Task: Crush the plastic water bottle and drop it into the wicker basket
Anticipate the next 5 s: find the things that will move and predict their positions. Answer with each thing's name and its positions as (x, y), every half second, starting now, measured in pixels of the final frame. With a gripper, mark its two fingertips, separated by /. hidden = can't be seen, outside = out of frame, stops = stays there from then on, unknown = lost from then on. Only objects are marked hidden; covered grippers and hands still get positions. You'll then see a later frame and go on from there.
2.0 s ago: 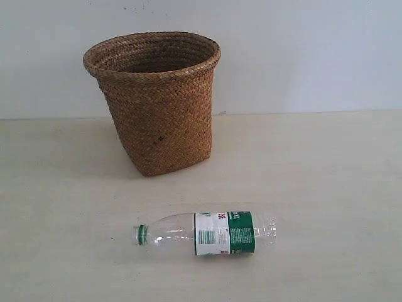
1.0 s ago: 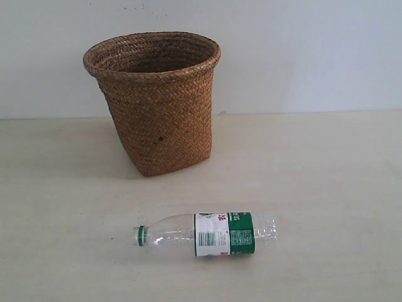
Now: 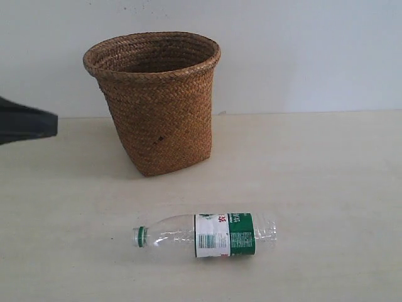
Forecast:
clear plastic water bottle: (207, 233) (207, 233) (207, 233) (207, 233) (208, 234) (208, 232) (210, 227) (201, 231) (189, 237) (178, 243) (175, 245)
robot's left gripper: (50, 122)/(52, 122) (36, 62)/(38, 61) (75, 116)/(76, 118) (134, 186)/(133, 219) (144, 222)/(137, 257) (143, 224)/(138, 259) (151, 223)/(151, 250) (150, 226)/(149, 246) (135, 237)/(132, 258) (119, 242)/(113, 263) (115, 246)/(110, 267)

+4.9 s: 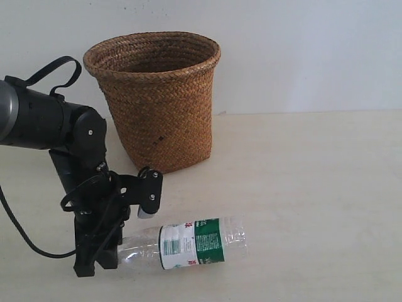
robot's left gripper: (115, 246)/(110, 267) (115, 247)/(110, 268) (117, 248)/(113, 269) (118, 249)/(116, 270) (118, 249)/(116, 270) (119, 250)/(117, 271) (119, 252)/(118, 273) stops
robot's right gripper: outside (352, 102)/(352, 102) (241, 184)/(241, 184) (216, 191)/(216, 191) (214, 187)/(214, 187) (206, 215)/(206, 215) (218, 203)/(218, 203) (227, 221)/(227, 221) (222, 241)/(222, 241) (221, 250)/(221, 250) (223, 238)/(223, 238)

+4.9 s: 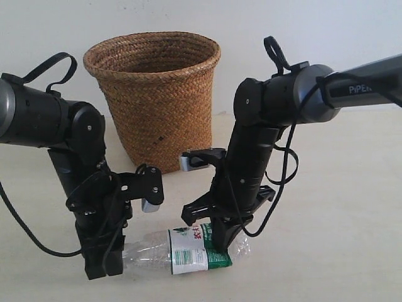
clear plastic water bottle: (180, 251) (181, 249) (181, 248) (181, 249) (179, 249) (178, 249) (178, 249) (181, 247) (181, 247) (179, 227) (176, 193)
robot's left gripper: (117, 253)/(115, 273) (118, 254)/(116, 274) (118, 254)/(116, 274) (118, 254)/(116, 274) (117, 253)/(115, 274) (117, 253)/(115, 274) (117, 253)/(115, 274) (118, 254)/(116, 274) (118, 254)/(116, 274) (117, 253)/(116, 274) (114, 220)/(113, 240)
robot's right gripper: (221, 246)/(221, 246) (225, 215)/(225, 215) (200, 230)/(200, 230) (203, 246)/(203, 246) (199, 245)/(199, 245) (200, 250)/(200, 250) (200, 253)/(200, 253) (223, 211)/(223, 211) (270, 88)/(270, 88) outside outside

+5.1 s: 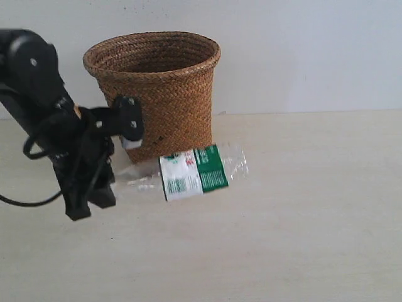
clear plastic water bottle: (175, 177) (149, 112) (156, 103) hidden hidden hidden hidden hidden hidden hidden hidden
robot's left gripper: (110, 187)/(109, 207) (70, 98)/(72, 118) (86, 124)/(91, 142) (82, 89)/(91, 106) outside/(88, 24) (130, 58)/(142, 69) (98, 37)/(101, 38) outside outside stops

